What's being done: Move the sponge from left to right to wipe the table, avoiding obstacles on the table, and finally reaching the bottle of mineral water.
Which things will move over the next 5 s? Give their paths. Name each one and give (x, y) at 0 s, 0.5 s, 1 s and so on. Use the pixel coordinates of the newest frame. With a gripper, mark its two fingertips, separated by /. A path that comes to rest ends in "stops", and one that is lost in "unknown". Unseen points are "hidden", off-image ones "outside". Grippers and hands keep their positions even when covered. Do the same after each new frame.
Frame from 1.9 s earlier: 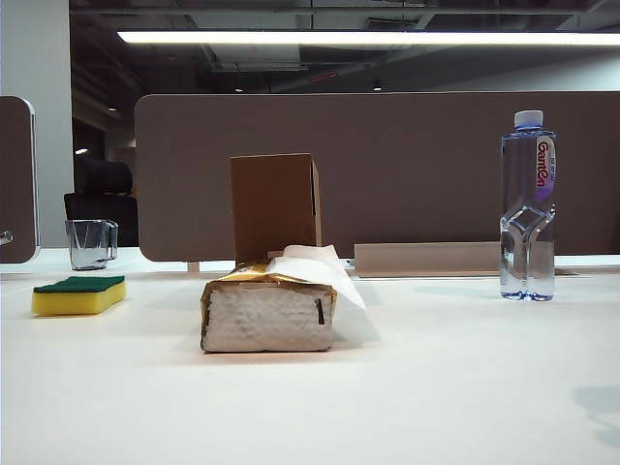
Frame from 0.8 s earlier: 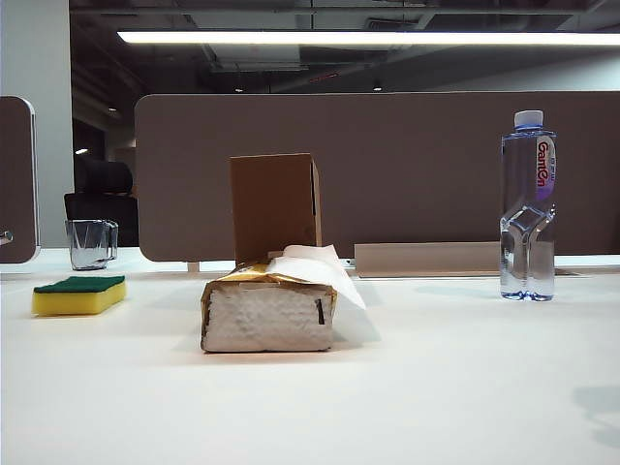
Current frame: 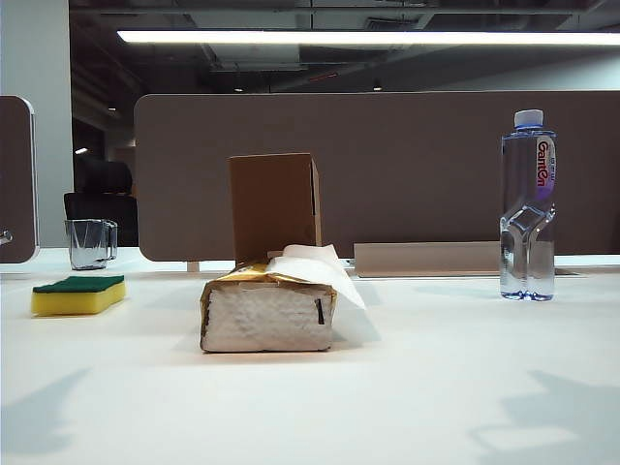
robot's left gripper: outside outside outside (8, 133)/(78, 108) (34, 187)/(97, 161) (48, 252)/(109, 227) (44, 288)/(106, 267) (54, 293)/(113, 274) (53, 301)/(112, 283) (67, 303)/(93, 295) (82, 301)/(85, 300)

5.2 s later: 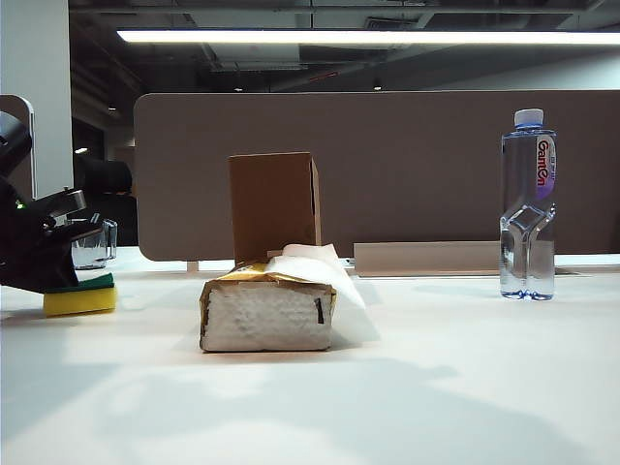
yellow and green sponge: (79, 295) (70, 299) (57, 305) (41, 314) (24, 325) (11, 336) (3, 344) (1, 347) (50, 361) (103, 375) (159, 384)
robot's left gripper: (80, 304)/(83, 303) (70, 307)/(73, 306) (59, 311)/(62, 311) (41, 322)/(44, 321) (10, 335)/(13, 334) outside outside outside (13, 382)/(17, 381) (134, 392)/(138, 390) (161, 395)/(165, 393)

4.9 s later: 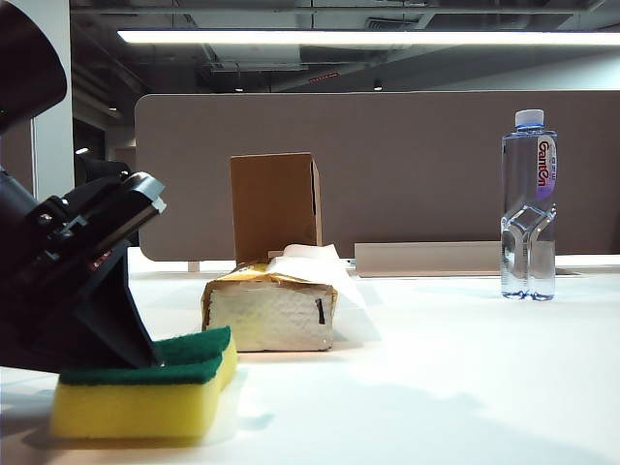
yellow and green sponge: (143, 384) (202, 384) (234, 387) (245, 389) stops
robot's left gripper: (154, 392)/(158, 390) (212, 397)/(216, 395) (220, 398)/(248, 381) (212, 391)/(260, 361) (197, 351)/(244, 320) (138, 249)/(175, 221) (87, 154)/(115, 129) outside/(13, 54) outside outside outside
robot's right gripper: outside outside outside outside outside outside outside outside outside outside (428, 8)/(508, 134)

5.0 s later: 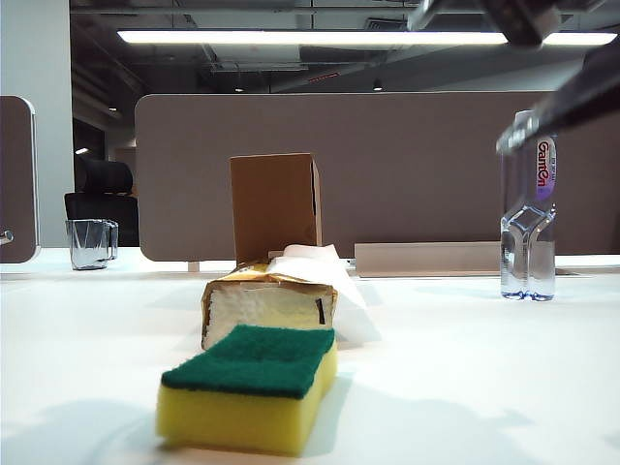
yellow and green sponge: (246, 389) (246, 389) (246, 389) (246, 389) (246, 389) (240, 392) (239, 385) (246, 381) (277, 378) (348, 373) (442, 370)
robot's right gripper: (424, 21)/(506, 145) (335, 147)/(423, 243) (272, 247)/(365, 329) (247, 307)/(337, 378) (236, 331)/(325, 398) (229, 338)/(308, 396) (247, 388)/(275, 406) (269, 404)/(272, 405) (296, 408)/(299, 410) (353, 399)/(356, 400) (459, 399)/(462, 401)

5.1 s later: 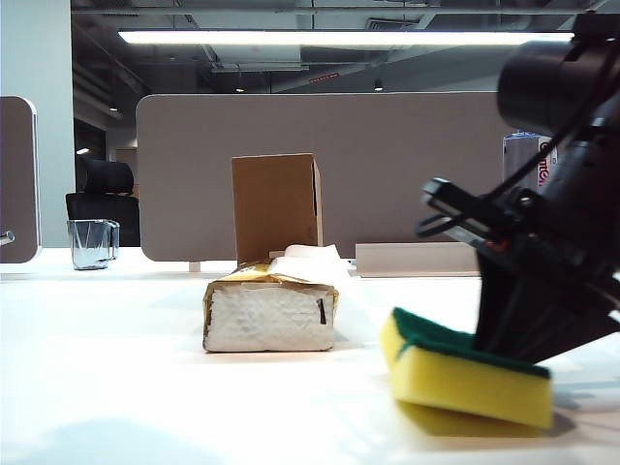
yellow and green sponge: (465, 369) (572, 359) hidden hidden hidden hidden (593, 304) (579, 300) (576, 300) stops
robot's right gripper: (477, 398)/(479, 399) (595, 392)/(597, 393) outside outside outside outside (609, 331)/(611, 331) (590, 321)/(592, 321) (575, 284)/(616, 297) (570, 253)/(613, 267) (599, 127)/(610, 130)

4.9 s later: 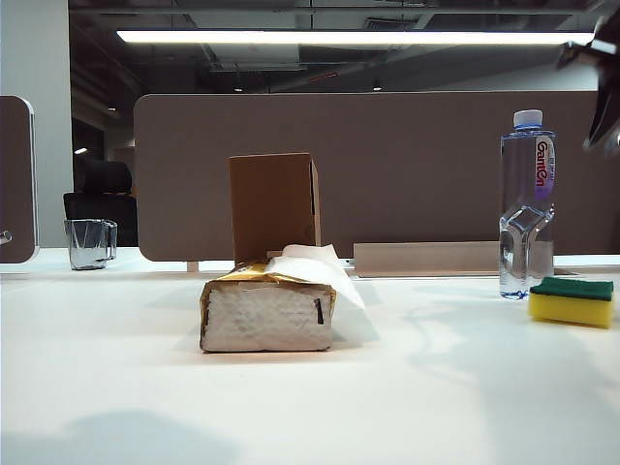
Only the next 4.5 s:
robot's right gripper: (590, 150)/(606, 155) outside outside outside outside outside outside outside outside outside

